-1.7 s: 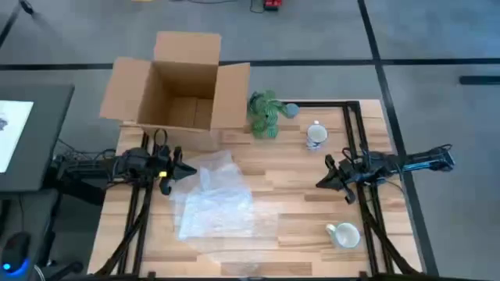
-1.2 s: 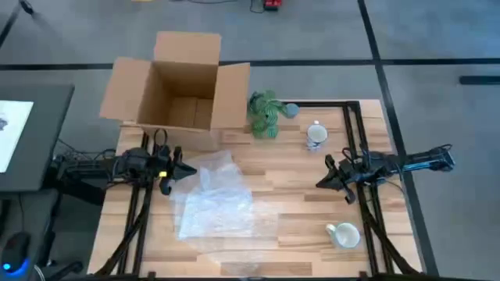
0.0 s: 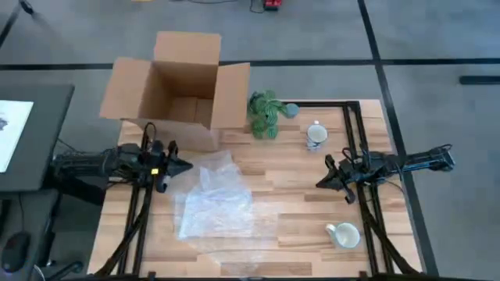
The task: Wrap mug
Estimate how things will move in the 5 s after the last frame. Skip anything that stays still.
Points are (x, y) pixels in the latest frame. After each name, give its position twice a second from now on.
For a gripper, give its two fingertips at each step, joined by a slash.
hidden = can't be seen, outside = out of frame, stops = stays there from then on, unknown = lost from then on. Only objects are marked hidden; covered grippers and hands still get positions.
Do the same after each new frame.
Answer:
bubble wrap sheet: (229, 226) (229, 226) (229, 226) (229, 226) (229, 226) (229, 226) (229, 226) (233, 223) (284, 170) (288, 180) (273, 198)
left gripper: (193, 165)/(193, 167) (219, 188)/(218, 191) (240, 197)/(238, 203) (235, 187)/(231, 197) (232, 183)/(228, 194) (234, 181)/(231, 192) (237, 188)/(237, 191) (244, 180)/(243, 183) (292, 131)/(292, 133) (269, 153)/(269, 155) (235, 183)/(237, 184)

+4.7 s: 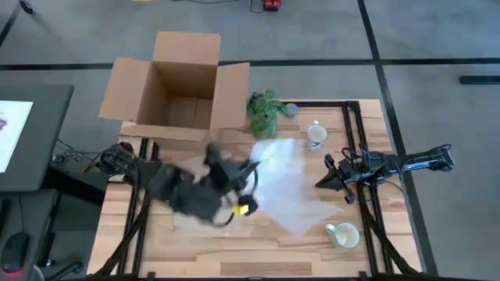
bubble wrap sheet: (289, 184) (266, 205) (256, 212) (253, 215) (254, 216) (255, 216) (257, 216) (252, 218) (246, 222) (241, 225) (240, 226)
left gripper: (259, 162)/(260, 163) (223, 194)/(225, 197) (205, 215)/(211, 222) (219, 213)/(222, 223) (254, 195)/(250, 208) (261, 198)/(257, 208) (261, 199)/(260, 204) (228, 230)/(226, 232) (188, 255)/(185, 256) (165, 253)/(161, 257) (200, 224)/(192, 234)

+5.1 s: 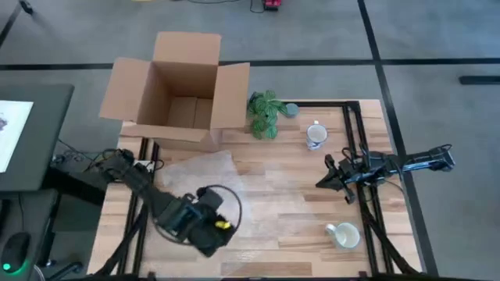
bubble wrap sheet: (240, 226) (240, 226) (240, 226) (240, 226) (243, 223) (254, 218) (267, 212) stops
bubble wrap sheet: (205, 193) (205, 193) (205, 193) (205, 193) (207, 193) (210, 193) (214, 193) stops
left gripper: (209, 217)/(201, 228) (203, 224)/(192, 235) (196, 231)/(184, 242) (187, 239)/(175, 250) (182, 245)/(168, 255) (186, 246)/(174, 256) (194, 245)/(183, 255) (199, 241)/(189, 251) (200, 233)/(190, 243) (198, 215)/(189, 226) (194, 202)/(187, 212)
right gripper: (316, 184)/(316, 187) (306, 187)/(306, 190) (296, 190)/(297, 193) (285, 183)/(287, 190) (294, 175)/(296, 179) (313, 167)/(314, 170) (332, 160)/(333, 162) (330, 162)/(332, 164) (330, 167)/(331, 169) (329, 171)/(331, 174) (328, 172)/(330, 174)

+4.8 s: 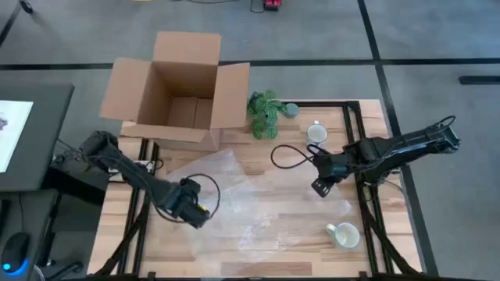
bubble wrap sheet: (267, 214) (266, 213) (263, 212) (258, 206) (256, 200) (258, 201) (259, 207) stops
bubble wrap sheet: (216, 193) (216, 193) (215, 192) (212, 189) (210, 183) (211, 181) (212, 185) (212, 188) stops
left gripper: (195, 201)/(187, 213) (191, 204)/(187, 210) (185, 199)/(183, 202) (183, 181)/(182, 184) (188, 165)/(187, 169) (190, 163)/(187, 168) (187, 167)/(183, 178) (189, 182)/(183, 194) (191, 197)/(183, 210) (184, 206)/(173, 218) (176, 216)/(163, 227)
right gripper: (328, 172)/(330, 174) (328, 172)/(330, 174) (328, 172)/(330, 174) (326, 174)/(327, 177) (323, 180)/(324, 182) (323, 181)/(326, 186) (324, 187)/(331, 195) (333, 209)/(340, 218) (341, 231)/(349, 240) (320, 217)/(325, 223) (298, 203)/(300, 207)

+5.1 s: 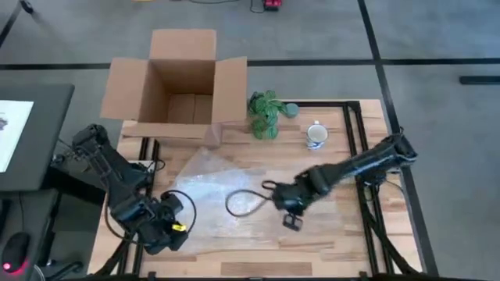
left gripper: (174, 218)/(161, 229) (167, 221)/(153, 231) (163, 225)/(148, 235) (164, 227)/(149, 239) (165, 227)/(150, 239) (166, 221)/(152, 233) (166, 216)/(153, 227) (172, 213)/(160, 224) (181, 214)/(173, 224) (183, 215)/(179, 222) (182, 217)/(180, 221)
right gripper: (294, 201)/(295, 204) (286, 197)/(287, 200) (276, 199)/(277, 202) (269, 200)/(270, 204) (267, 197)/(269, 204) (275, 187)/(276, 196) (284, 177)/(283, 188) (294, 170)/(291, 182) (302, 171)/(300, 182) stops

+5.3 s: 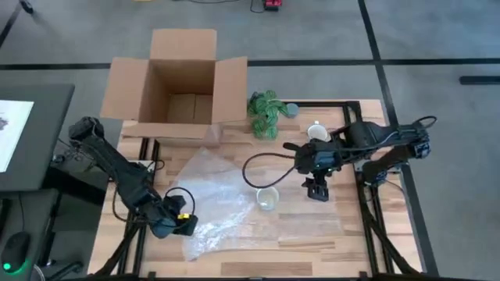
bubble wrap sheet: (260, 210) (268, 206) (276, 203) (284, 200) (290, 200) stops
left gripper: (182, 219)/(180, 221) (212, 206)/(210, 208) (241, 193)/(240, 196) (271, 184)/(270, 187) (297, 187)/(296, 190) (301, 187)/(300, 189) (303, 184)/(302, 187) (301, 185)/(300, 188) (297, 180)/(299, 186) (279, 172)/(282, 182) (259, 173)/(259, 183)
right gripper: (304, 173)/(302, 185) (308, 173)/(305, 185) (311, 173)/(309, 184) (315, 173)/(313, 185) (320, 178)/(317, 190) (326, 185)/(323, 196) (330, 187)/(327, 199) (331, 190)/(328, 201) (328, 193)/(325, 205) (307, 186)/(304, 198) (284, 173)/(281, 184)

